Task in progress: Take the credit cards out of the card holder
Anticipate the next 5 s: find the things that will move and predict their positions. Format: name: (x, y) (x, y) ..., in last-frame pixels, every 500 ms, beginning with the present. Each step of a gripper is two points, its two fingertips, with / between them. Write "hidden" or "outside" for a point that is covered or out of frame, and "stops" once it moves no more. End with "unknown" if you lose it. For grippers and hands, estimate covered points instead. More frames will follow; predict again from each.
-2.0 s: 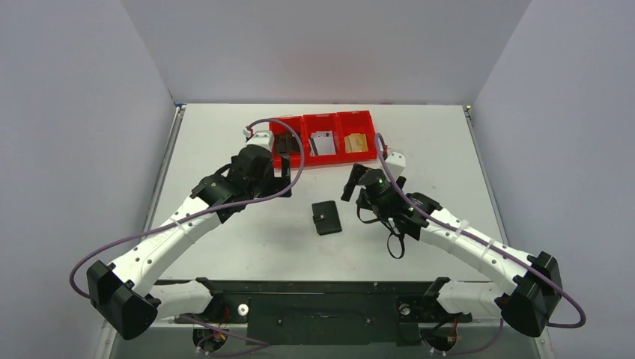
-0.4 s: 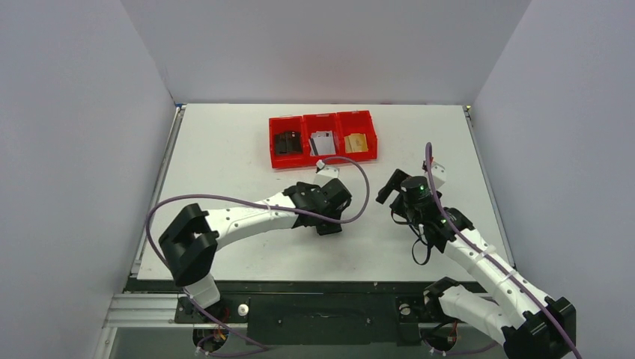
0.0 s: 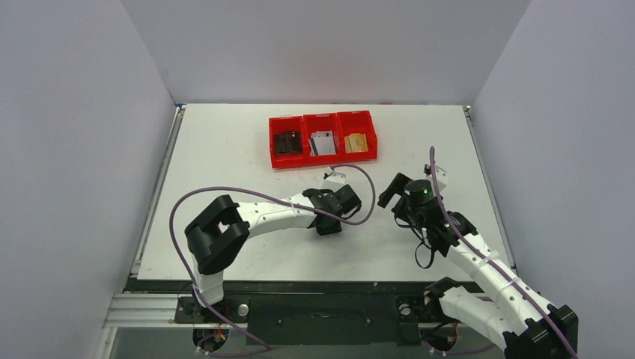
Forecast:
robot's right gripper: (381, 196)/(404, 209) (378, 204)/(401, 217) (374, 206)/(396, 218) (370, 208)/(393, 219) (367, 211)/(390, 222) (366, 212)/(389, 223) (365, 213)/(387, 223) (363, 214)/(386, 224) (346, 221)/(368, 227) (328, 224)/(344, 228) (333, 225)/(335, 226)

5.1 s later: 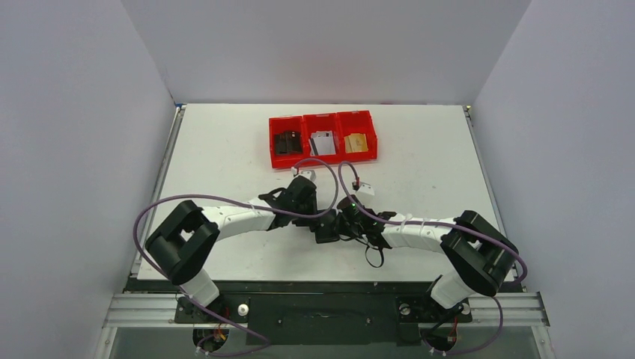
black card holder: (324, 226) (321, 227) (322, 227) (319, 227) (316, 226) (313, 227) stops
robot's left gripper: (317, 221)/(319, 221) (306, 220)/(307, 220) (309, 217)/(310, 217) (319, 205)/(320, 205) (314, 206)/(315, 206) (280, 221)/(281, 221) (277, 228)/(279, 228) (277, 214)/(285, 213) (285, 208)/(288, 208) (292, 223)/(292, 223) (291, 228)/(291, 228)
robot's right gripper: (334, 225)/(335, 226) (330, 226)/(344, 229) (325, 220)/(343, 224) (342, 215)/(360, 222) (341, 217)/(357, 223) (333, 221)/(347, 226) (333, 221)/(347, 226) (332, 219)/(345, 224) (332, 223)/(334, 224) (327, 225)/(328, 225) (315, 222)/(316, 222)

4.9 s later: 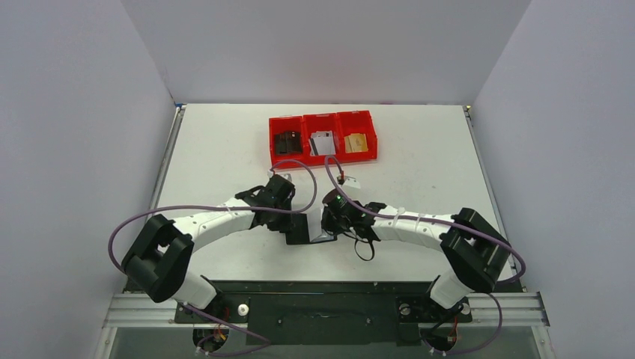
robot's left gripper: (291, 228)/(291, 228) (286, 220)/(286, 220) (283, 213)/(283, 213) (291, 218)/(291, 218) (291, 222)/(291, 222) (291, 225)/(291, 225) (291, 225)/(291, 225) (291, 225)/(291, 225) (284, 221)/(284, 221) stops
robot's right gripper: (322, 223)/(323, 223) (303, 221)/(304, 221) (298, 227)/(298, 227) (298, 219)/(299, 219) (315, 212)/(319, 213) (318, 209)/(325, 212) (312, 212)/(320, 215) (308, 216)/(316, 218) (291, 215)/(299, 218) (283, 220)/(292, 224) (286, 221)/(296, 226)

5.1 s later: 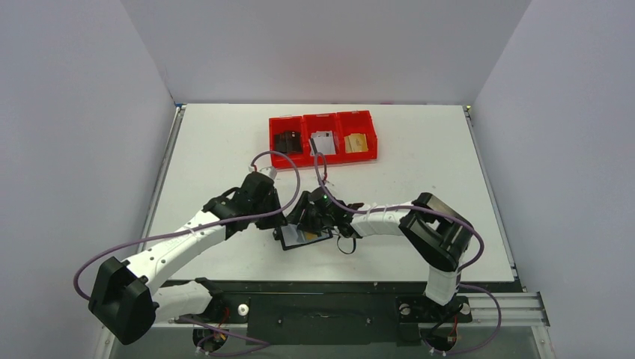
robot's left gripper: (286, 222)/(286, 222) (290, 215)/(290, 215) (283, 206)/(283, 206) (290, 212)/(290, 212) (292, 221)/(292, 221) (298, 225)/(299, 224) (301, 228)/(303, 228) (300, 230)/(303, 229) stops
robot's right gripper: (286, 221)/(295, 226) (283, 228)/(291, 232) (286, 233)/(287, 233) (285, 233)/(286, 233) (289, 224)/(291, 224) (312, 218)/(321, 219) (322, 223)/(330, 224) (320, 226)/(322, 226) (317, 228)/(318, 228) stops

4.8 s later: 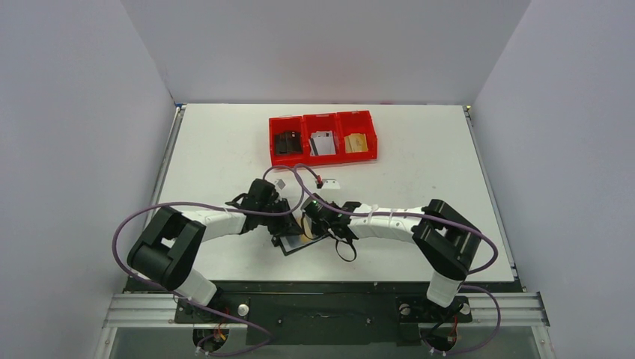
gold credit card with black stripe: (308, 230) (307, 230) (305, 231) (303, 229) (299, 231) (295, 233) (291, 234) (288, 230) (292, 218) (306, 199) (310, 192)
robot's left gripper: (301, 232)/(302, 232) (301, 235)/(302, 235) (301, 237)/(301, 237) (299, 235)/(299, 235) (296, 238)/(296, 238) (290, 239)/(290, 239) (286, 241)/(286, 241) (285, 235)/(285, 235) (289, 225)/(289, 225) (303, 207)/(303, 207) (306, 201)/(306, 201)
robot's right gripper: (316, 227)/(316, 227) (315, 227)/(315, 227) (313, 226)/(313, 226) (315, 225)/(315, 225) (315, 224)/(315, 224) (315, 224)/(315, 224) (315, 224)/(315, 224) (319, 222)/(319, 222) (314, 201)/(331, 205) (312, 196)/(322, 201) (314, 195)/(315, 196)

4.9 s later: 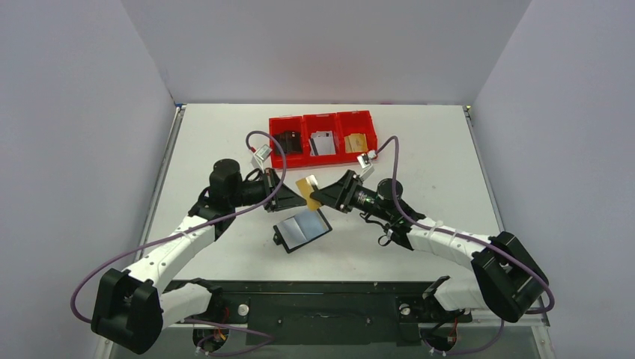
gold credit card with black stripe: (310, 192) (310, 192) (309, 192) (318, 185) (355, 149) (368, 147) (363, 146) (358, 145) stops
robot's left gripper: (306, 201)/(306, 201) (306, 200)/(306, 199) (304, 194)/(305, 193) (302, 191)/(303, 189) (298, 195)/(302, 190) (291, 204)/(298, 199) (288, 207)/(297, 202) (289, 203)/(298, 198) (288, 203)/(297, 198) (287, 201)/(297, 196) (279, 211)/(291, 204)
robot's right gripper: (313, 195)/(315, 197) (315, 193)/(315, 193) (314, 194)/(314, 194) (324, 186)/(324, 186) (359, 148)/(359, 148) (374, 144)/(374, 144) (370, 133)/(370, 133) (363, 133)/(363, 133) (353, 131)/(369, 129) (350, 122)/(371, 122) (327, 192)/(346, 190)

